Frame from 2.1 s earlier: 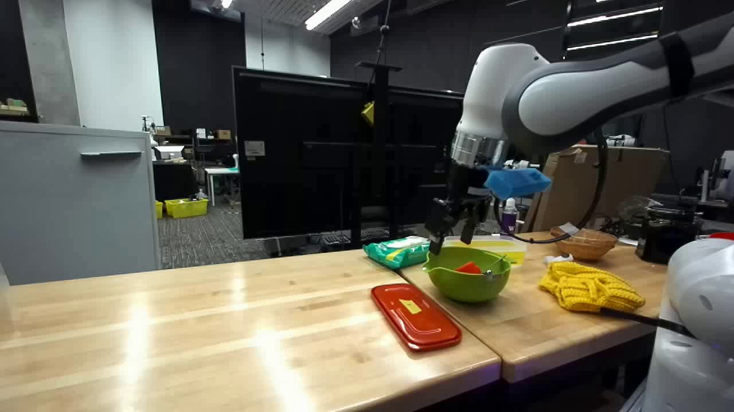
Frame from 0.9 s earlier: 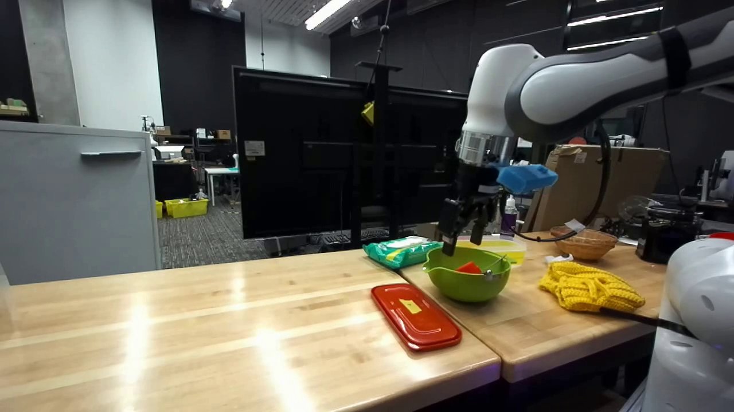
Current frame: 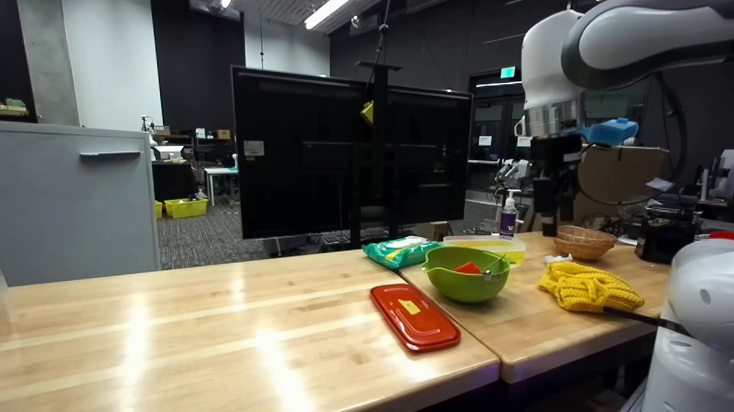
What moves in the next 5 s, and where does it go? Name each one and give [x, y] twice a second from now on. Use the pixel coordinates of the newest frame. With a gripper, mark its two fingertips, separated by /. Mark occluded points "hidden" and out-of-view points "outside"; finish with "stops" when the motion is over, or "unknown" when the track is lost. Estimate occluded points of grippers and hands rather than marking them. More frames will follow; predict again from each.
gripper: [565, 221]/[550, 234] [563, 223]/[548, 237] [603, 216]/[597, 229] [628, 214]/[630, 226] [627, 214]/[629, 226] [623, 220]/[626, 230] [622, 226]/[625, 235] [605, 247]/[608, 256] [599, 256]/[600, 266] [598, 257]/[599, 267] [598, 263]/[601, 273]

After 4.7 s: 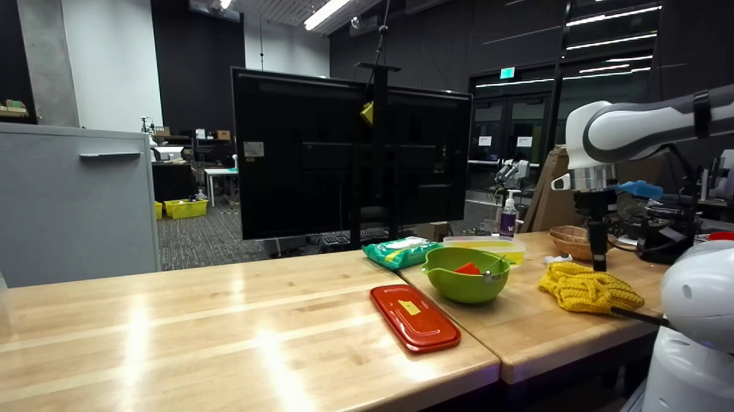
yellow knitted cloth: [589, 287] [589, 287] [589, 288] [589, 288] [589, 288] [589, 288] [591, 288] [600, 282] [611, 269] [621, 254] [636, 241]
gripper: [598, 260]/[600, 270] [599, 266]/[603, 276] [606, 274]/[610, 282] [607, 279]/[611, 287] [606, 285]/[610, 292] [607, 292]/[609, 294] [610, 290]/[610, 291] [621, 266]/[621, 266] [628, 235]/[629, 235] [632, 212]/[632, 212] [649, 197]/[650, 197]

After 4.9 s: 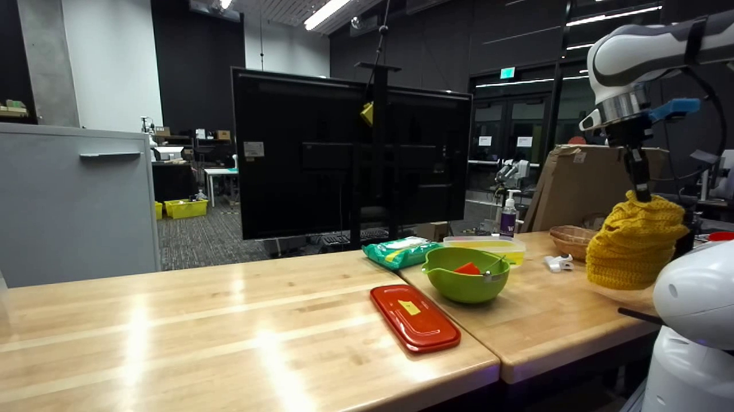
yellow knitted cloth: [633, 241] [643, 238] [626, 257] [608, 278] [596, 287] [593, 294] stops
gripper: [644, 200]/[644, 200] [654, 197]/[654, 197] [628, 225]/[628, 225] [606, 254]/[606, 254] [594, 268]/[594, 268] [588, 277]/[587, 277] [583, 268]/[584, 271] [578, 259]/[579, 266] [578, 259]/[579, 266] [578, 259]/[579, 266] [565, 256]/[560, 266]

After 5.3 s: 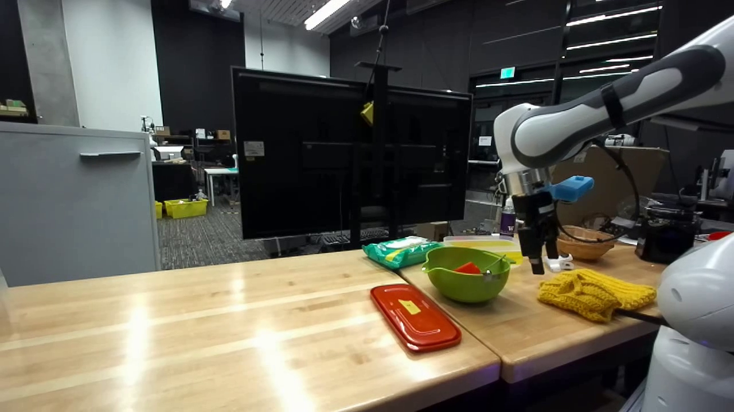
gripper: [552, 259]/[540, 272] [556, 263]/[537, 281] [557, 268]/[537, 287] [559, 280]/[537, 299] [559, 280]/[536, 299] [559, 280]/[536, 299] [554, 289]/[543, 298] [547, 293]/[547, 293] stops

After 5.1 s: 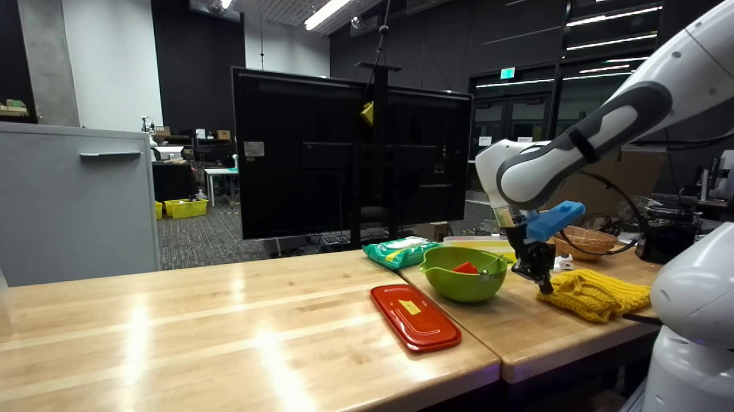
gripper: [547, 291]/[546, 291] [543, 293]/[542, 293] [537, 293]/[537, 293] [528, 285]/[528, 285] [528, 283]/[523, 285] [534, 277]/[516, 286] [539, 268]/[515, 276] [549, 259]/[525, 263] stops

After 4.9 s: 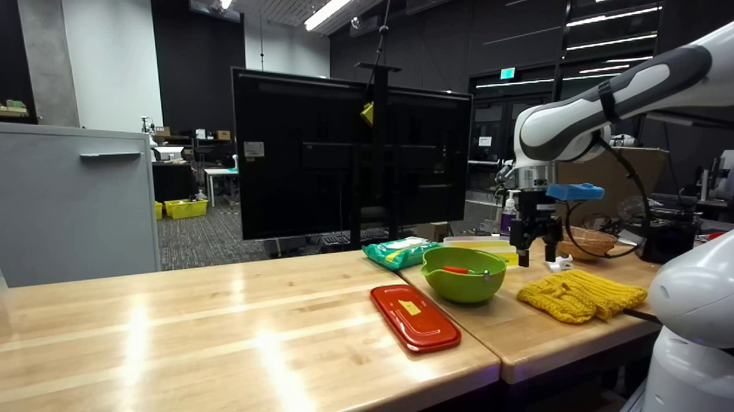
gripper: [549, 261]/[525, 265] [549, 261]/[525, 265] [564, 259]/[544, 265] [628, 241]/[621, 249] [627, 241]/[621, 249] [630, 251]/[628, 258] [631, 264]/[633, 267] [630, 267]/[632, 268] [629, 273]/[632, 274] [625, 281]/[627, 281] [622, 289]/[623, 290]

